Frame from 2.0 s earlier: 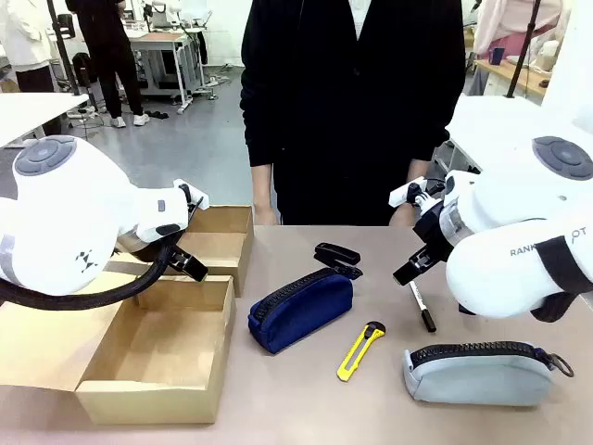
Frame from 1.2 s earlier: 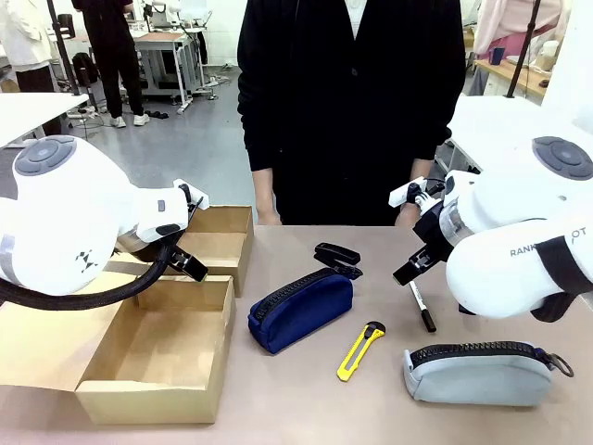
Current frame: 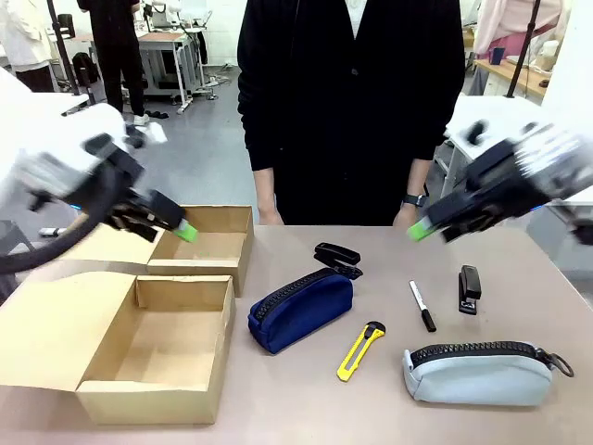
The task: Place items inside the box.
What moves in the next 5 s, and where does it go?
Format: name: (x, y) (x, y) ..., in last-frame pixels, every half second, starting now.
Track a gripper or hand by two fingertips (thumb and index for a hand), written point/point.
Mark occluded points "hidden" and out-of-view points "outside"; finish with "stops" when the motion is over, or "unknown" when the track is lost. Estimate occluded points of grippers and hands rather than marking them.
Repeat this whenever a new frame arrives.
white marker with black cap: (423, 306) (423, 306) (423, 306) (423, 306) (423, 306) (422, 306) (373, 292) (291, 269) (209, 246) (197, 243) (202, 246)
hand on the left: (283, 230)/(276, 244) (284, 230)/(277, 244) (284, 230)/(277, 244) (284, 230)/(277, 244) (283, 230)/(276, 244) (277, 227)/(269, 241) (258, 231)/(248, 243) (230, 239)/(218, 249) (203, 248)/(188, 255) (216, 240)/(204, 250) (239, 229)/(232, 242)
hand on the right: (393, 228)/(399, 242) (392, 228)/(398, 242) (392, 228)/(398, 242) (392, 228)/(398, 242) (361, 208)/(362, 216) (396, 277)/(401, 294) (403, 287)/(409, 306) (390, 259)/(397, 275) (378, 230)/(384, 243) stops
robot's left gripper: (192, 231)/(158, 228) (25, 165)/(26, 205) outside stops
robot's right gripper: (438, 241)/(407, 238) outside outside outside outside (589, 234)/(556, 201) outside outside outside (551, 285)/(510, 255) (501, 297)/(460, 275)

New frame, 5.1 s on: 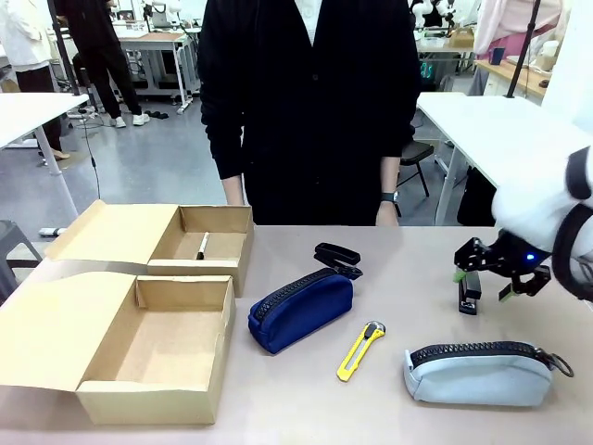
yellow utility knife: (361, 350) (361, 350) (361, 350) (361, 350) (360, 351) (363, 349) (372, 298) (352, 214) (269, 206) (198, 232) (191, 247)
dark gray stapler: (469, 289) (471, 290) (473, 290) (475, 291) (516, 273) (541, 261) hidden hidden (447, 274) (354, 306) (304, 305)
hand on the left: (244, 227)/(237, 240) (254, 227)/(247, 240) (264, 228)/(257, 241) (274, 228)/(267, 241) (268, 225)/(260, 238) (266, 224)/(257, 237) (286, 215)/(280, 228) (311, 198)/(308, 210) (265, 205)/(257, 213) (202, 227)/(191, 237) (201, 238)/(190, 253)
hand on the right: (377, 229)/(383, 243) (376, 227)/(382, 239) (376, 225)/(381, 235) (375, 222)/(381, 232) (360, 288)/(363, 307) (356, 326)/(356, 351) (369, 280)/(369, 303) (356, 199)/(357, 214) (344, 195)/(346, 206) (379, 223)/(386, 235) (389, 223)/(395, 235)
robot's right gripper: (497, 298)/(455, 278) (490, 295)/(449, 284) (472, 292)/(464, 290) (472, 289)/(467, 288) (485, 287)/(469, 282) (581, 253)/(564, 244) outside (581, 244)/(568, 236) (420, 265)/(405, 259) (342, 306)/(325, 298) (315, 300)/(297, 291)

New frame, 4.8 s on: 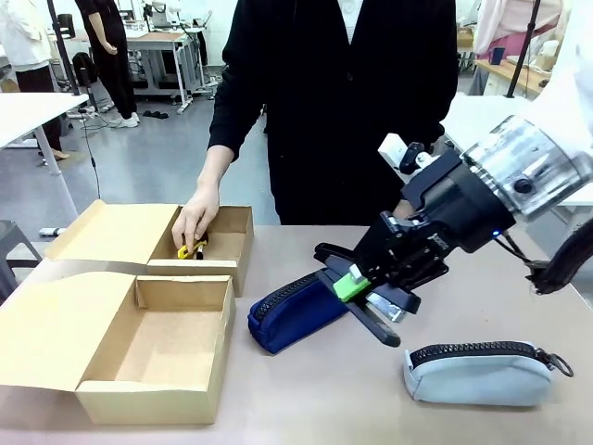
white marker with black cap: (201, 247) hidden hidden hidden hidden hidden hidden hidden (187, 248) stops
light blue zippered pouch: (480, 374) (480, 374) (480, 374) (480, 374) (480, 374) (480, 374) (480, 374) (480, 374) (479, 375) (453, 301) (392, 226)
dark gray stapler: (369, 299) (221, 313) (153, 325) (178, 328) (183, 332) (194, 360) stops
hand on the left: (198, 237)/(190, 251) (203, 239)/(190, 255) outside outside outside outside outside outside outside outside (357, 181)/(347, 199)
hand on the right: (389, 223)/(395, 235) outside (384, 229)/(388, 242) outside outside outside outside (397, 260)/(408, 275) (464, 336)/(479, 376) (450, 273)/(478, 288) (404, 204)/(422, 218)
robot's right gripper: (353, 300)/(337, 293) (200, 306)/(174, 295) (161, 328)/(134, 322) (186, 324)/(162, 321) (192, 322)/(170, 322) (211, 320)/(160, 320) (214, 317)/(158, 317) (223, 295)/(164, 287) (239, 323)/(172, 316) (242, 321)/(177, 315) (263, 305)/(203, 284)

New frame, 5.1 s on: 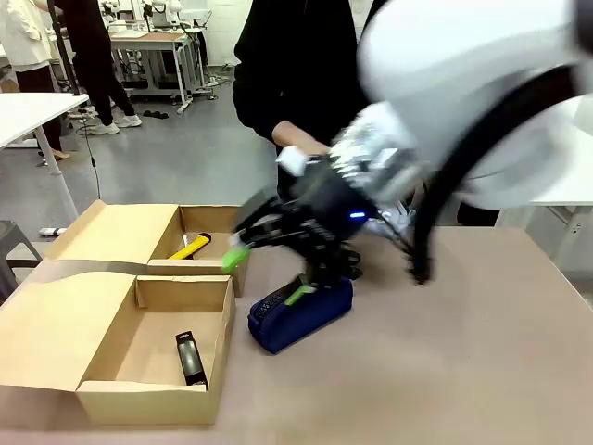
light blue zippered pouch: (378, 211) (344, 218) (309, 225) (275, 232) (241, 238) (227, 241) stops
hand on the left: (357, 181)/(347, 199) (329, 193)/(315, 210) (301, 206)/(283, 221) (273, 218)/(250, 232) (245, 231)/(218, 243) (246, 187)/(235, 200) (256, 213)/(249, 225) (247, 227)/(241, 239) (249, 231)/(242, 243) (248, 225)/(241, 238) (280, 227)/(273, 240)
hand on the right: (394, 190)/(408, 205) (393, 199)/(405, 213) (393, 207)/(403, 222) (393, 216)/(401, 230) (392, 225)/(398, 239) (390, 228)/(396, 242) (381, 227)/(387, 240) (377, 226)/(384, 240) (380, 232)/(385, 245) (379, 228)/(385, 242) (385, 225)/(391, 239)
robot's right gripper: (281, 300)/(226, 267) (335, 306)/(296, 252) (335, 306)/(296, 252) (342, 308)/(306, 252) (405, 268)/(390, 205) (526, 237)/(543, 170) outside outside outside outside (540, 249)/(542, 217)

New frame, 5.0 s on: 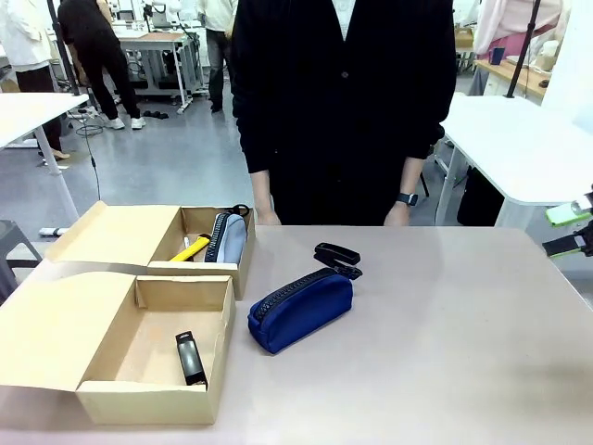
black stapler: (336, 257) (336, 257) (336, 257) (329, 234) (191, 226) (194, 245) stops
hand on the left: (280, 227)/(273, 240) (326, 212)/(326, 224) (324, 262)/(348, 265) (322, 241)/(346, 242) (196, 232)/(181, 237) (203, 253)/(182, 258) (201, 250)/(176, 254) (211, 217)/(185, 232) (251, 220)/(241, 233) (255, 224)/(247, 236) (249, 228)/(242, 240)
robot's right gripper: (540, 249)/(542, 217) (477, 237)/(488, 244) (472, 225)/(489, 229) outside (586, 212)/(590, 195) (469, 221)/(463, 228) (343, 251)/(343, 283) (330, 274)/(337, 311) (308, 287)/(330, 323) (287, 274)/(314, 307) (291, 287)/(317, 317)

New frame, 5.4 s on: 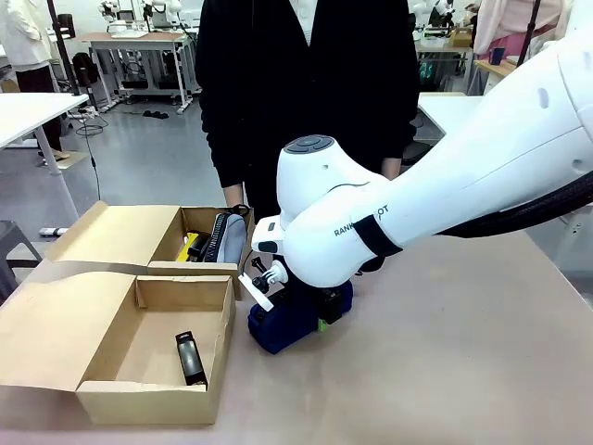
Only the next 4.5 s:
navy blue zippered pouch: (301, 310) (303, 313) (304, 315) (317, 315) (342, 333) (375, 363) (368, 354) (350, 335) (336, 321) (336, 325)
cardboard box with hinged lid: (163, 246) (163, 246) (163, 246) (163, 246) (176, 243) (198, 238) (202, 241) (202, 246) stops
hand on the left: (245, 232)/(237, 244) (258, 224)/(251, 236) (234, 202)/(221, 209) (196, 187)/(180, 192) (197, 175)/(178, 184) (225, 164)/(201, 180) (235, 177)/(214, 189) (240, 196)/(224, 202) (249, 212)/(237, 214) (270, 216)/(261, 222)
hand on the right: outside outside (217, 192)/(208, 202) (148, 214)/(137, 238) (144, 218)/(126, 252) (193, 205)/(168, 245) (213, 218)/(197, 249) (225, 237)/(224, 256) (248, 246)/(258, 254) (315, 208)/(322, 217)
robot's right gripper: (295, 298)/(321, 327) (297, 305)/(316, 327) (304, 314)/(310, 321) (311, 319)/(312, 321) (352, 319)/(353, 322) (369, 375)/(367, 378) (361, 372)/(359, 374) (331, 331)/(327, 331) (335, 317)/(331, 316) (334, 322)/(330, 320)

